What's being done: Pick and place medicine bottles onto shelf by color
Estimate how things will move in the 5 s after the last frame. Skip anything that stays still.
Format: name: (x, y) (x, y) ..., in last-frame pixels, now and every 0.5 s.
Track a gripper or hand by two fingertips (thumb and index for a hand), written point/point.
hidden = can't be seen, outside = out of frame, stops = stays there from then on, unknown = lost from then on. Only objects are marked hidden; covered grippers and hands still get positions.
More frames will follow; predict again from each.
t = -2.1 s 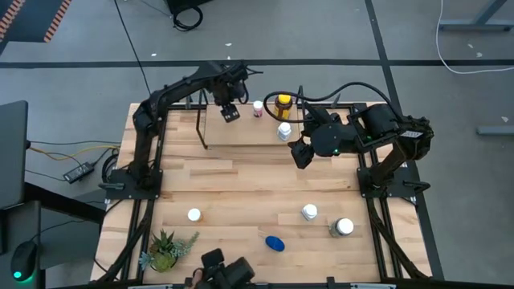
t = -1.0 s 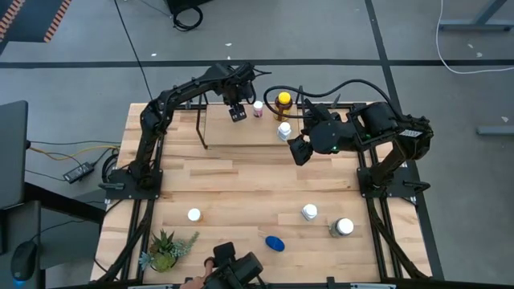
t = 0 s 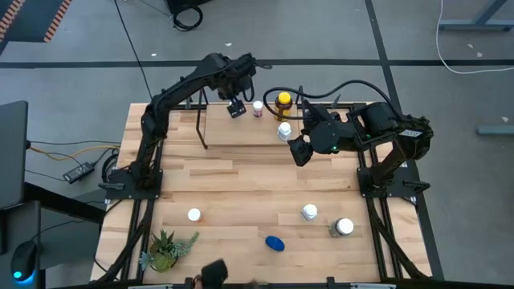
robot's left gripper: (228, 94)/(236, 109) (225, 130)/(233, 146) (193, 184)/(203, 199) (188, 204)/(203, 219) (185, 213)/(203, 223) (188, 213)/(204, 222) (191, 214)/(202, 220) (195, 211)/(205, 217) (215, 184)/(223, 191) (214, 136)/(219, 146) (211, 121)/(213, 132)
robot's right gripper: (288, 143)/(301, 133) (290, 160)/(301, 147) (299, 185)/(307, 169) (299, 186)/(307, 170) (299, 186)/(307, 170) (299, 186)/(307, 170) (299, 185)/(307, 169) (299, 184)/(307, 168) (299, 184)/(307, 168) (296, 176)/(305, 161) (291, 159)/(302, 146)

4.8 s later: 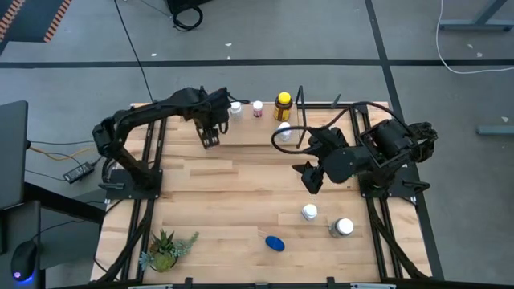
human hand: outside (188, 287)/(184, 278) (186, 285)/(185, 266) (186, 282)/(188, 262) (185, 280)/(188, 259) (185, 279)/(188, 257) (187, 282)/(189, 260) (188, 286)/(187, 267) outside outside outside
robot's left gripper: (211, 124)/(214, 135) (216, 115)/(216, 125) (215, 109)/(215, 119) (216, 110)/(215, 120) (215, 108)/(214, 118) (216, 107)/(215, 119) (215, 103)/(213, 116) (217, 105)/(215, 118) (212, 98)/(214, 112) (241, 125)/(247, 137) (235, 182)/(240, 192)
robot's right gripper: (293, 167)/(303, 153) (290, 152)/(301, 139) (289, 150)/(301, 137) (289, 150)/(300, 137) (290, 150)/(302, 138) (290, 150)/(302, 137) (290, 149)/(302, 137) (291, 154)/(302, 141) (292, 158)/(303, 145) (300, 195)/(309, 179) (320, 234)/(329, 219)

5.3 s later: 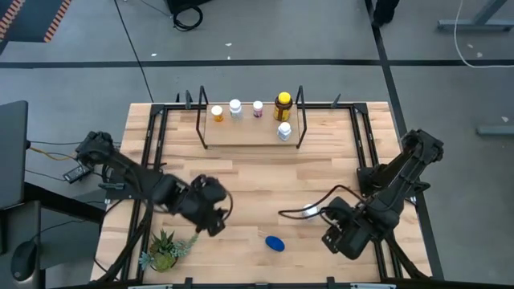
clear jar with white lid: hidden hidden hidden hidden hidden hidden hidden (271, 165) (259, 145) (260, 133) (260, 130)
white square medicine bottle: (309, 213) (309, 213) (309, 213) (309, 213) (309, 213) (309, 213) (304, 207) (300, 202) stops
robot's left gripper: (224, 200)/(228, 211) (220, 221)/(223, 233) (212, 223)/(212, 236) (221, 207)/(224, 219) (225, 208)/(227, 218) (225, 196)/(225, 204) (225, 187)/(225, 191) (226, 176)/(226, 179) (227, 170)/(228, 173) (225, 156)/(227, 159) (224, 153)/(225, 155)
robot's right gripper: (331, 236)/(342, 225) (332, 228)/(348, 224) (331, 227)/(350, 224) (334, 230)/(352, 227) (337, 228)/(353, 225) (335, 230)/(349, 227) (315, 207)/(328, 201) (280, 173)/(288, 163) (263, 149)/(266, 137) (262, 137)/(266, 127) (260, 128)/(265, 118)

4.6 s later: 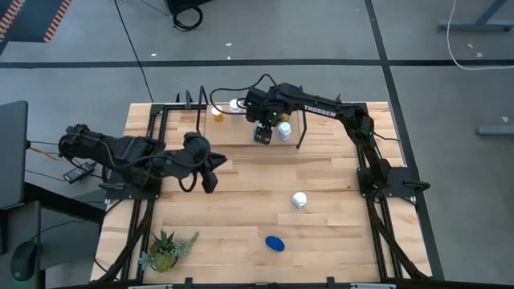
robot's left gripper: (225, 157)/(226, 159) (224, 152)/(225, 153) (224, 149)/(226, 151) (224, 149)/(226, 151) (224, 148)/(226, 151) (224, 144)/(226, 146) (225, 147)/(226, 149) (225, 148)/(226, 149) (224, 145)/(226, 148) (241, 151)/(245, 165) (258, 188)/(256, 204)
robot's right gripper: (261, 135)/(265, 124) (260, 129)/(265, 118) (260, 129)/(265, 117) (262, 131)/(269, 118) (273, 130)/(282, 118) (269, 136)/(276, 123) (271, 130)/(279, 120) (265, 128)/(273, 118) (272, 143)/(280, 133) (288, 157)/(297, 147) (295, 145)/(304, 134)

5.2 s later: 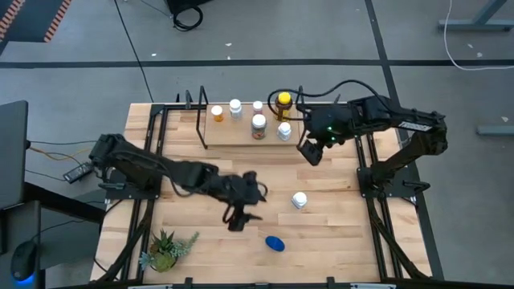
bottle with blue oval cap: (275, 243) (275, 243) (275, 243) (275, 243) (276, 243) (277, 235) (266, 203) (256, 171) (244, 140) (233, 124) (234, 125)
robot's left gripper: (266, 202)/(262, 219) (277, 224)/(271, 242) (284, 236)/(277, 253) (279, 234)/(272, 251) (279, 238)/(272, 254) (279, 233)/(277, 244) (270, 209)/(270, 220) (260, 169)/(264, 178) (243, 138)/(250, 145) (229, 122)/(237, 127) (230, 123)/(238, 128)
robot's right gripper: (298, 150)/(307, 138) (302, 165)/(308, 150) (302, 164)/(310, 150) (302, 165)/(310, 151) (303, 166)/(311, 152) (303, 166)/(311, 152) (304, 168)/(312, 154) (307, 165)/(315, 151) (304, 149)/(315, 137) (304, 142)/(316, 131) (305, 137)/(316, 126)

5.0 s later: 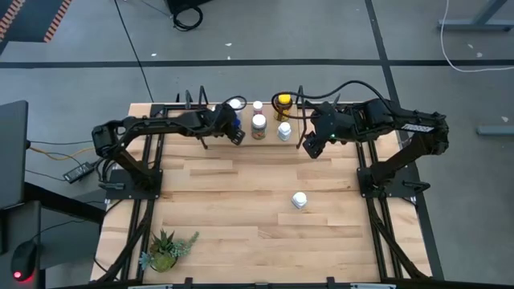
robot's left gripper: (230, 123)/(238, 128) (233, 124)/(241, 130) (231, 124)/(241, 131) (232, 121)/(243, 131) (237, 117)/(248, 130) (267, 147)/(273, 165) (298, 187)/(300, 206) (302, 185)/(304, 203) (301, 188)/(302, 206) (302, 188)/(303, 205) (303, 192)/(303, 204)
robot's right gripper: (305, 137)/(316, 126) (305, 138)/(317, 127) (305, 139)/(317, 129) (305, 139)/(317, 129) (305, 141)/(317, 131) (319, 139)/(329, 129) (328, 156)/(337, 145) (328, 174)/(337, 164) (324, 178)/(334, 168) stops

